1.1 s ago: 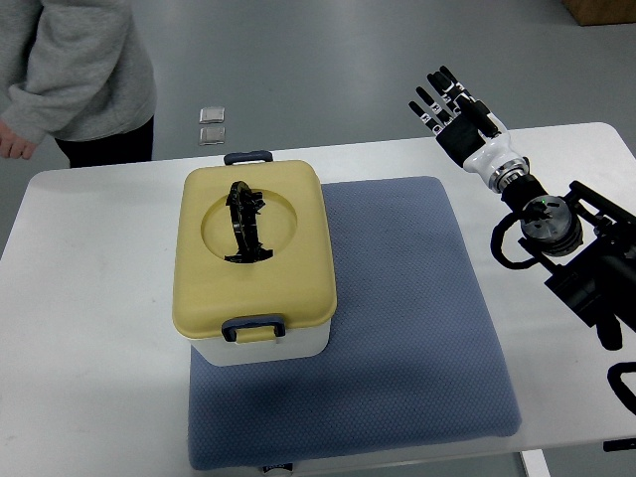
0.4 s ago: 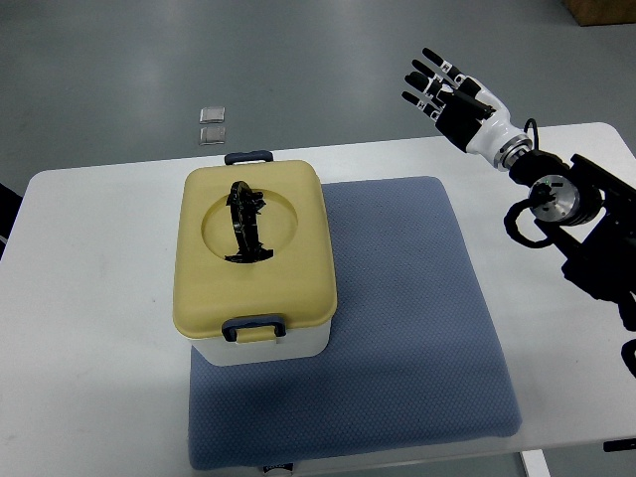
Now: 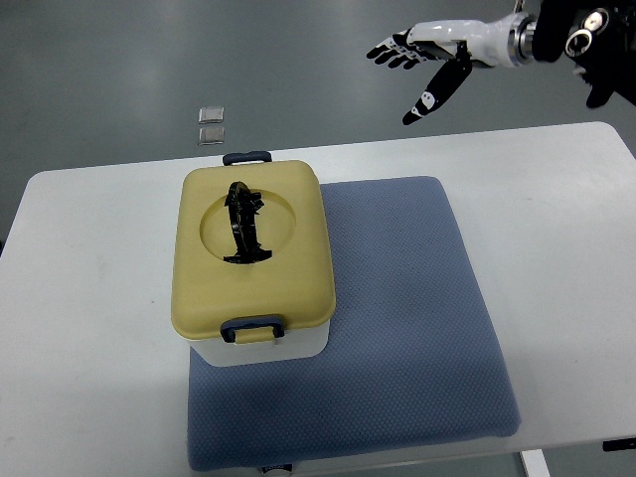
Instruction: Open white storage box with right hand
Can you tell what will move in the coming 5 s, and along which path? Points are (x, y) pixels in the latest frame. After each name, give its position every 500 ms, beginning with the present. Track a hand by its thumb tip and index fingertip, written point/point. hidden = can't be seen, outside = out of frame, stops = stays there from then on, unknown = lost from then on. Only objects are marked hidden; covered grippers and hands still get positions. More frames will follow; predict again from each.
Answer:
yellow lid with black handle: (254, 246) (254, 246) (254, 246) (254, 246) (254, 246) (254, 246) (251, 241) (271, 184) (362, 58) (487, 173) (456, 205)
five-fingered robot hand: (405, 122)/(369, 56) (292, 167)/(192, 119) (282, 199)/(179, 164) (277, 219)/(178, 189) (269, 224)/(176, 196) (265, 218)/(192, 198) (255, 200)/(226, 203) (248, 189)/(225, 194) outside (517, 130)/(486, 129) (480, 178)/(457, 177)

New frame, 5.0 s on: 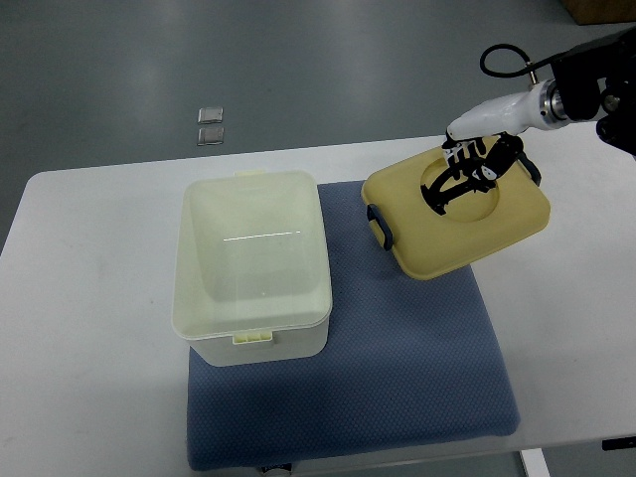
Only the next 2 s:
yellow lid with black handle: (456, 205) (421, 231) (411, 246) stops
five-fingered robot hand: (480, 178)/(457, 177) (443, 203)/(416, 198) (436, 194)/(388, 163) (436, 99)/(415, 23) (488, 59)/(470, 17)

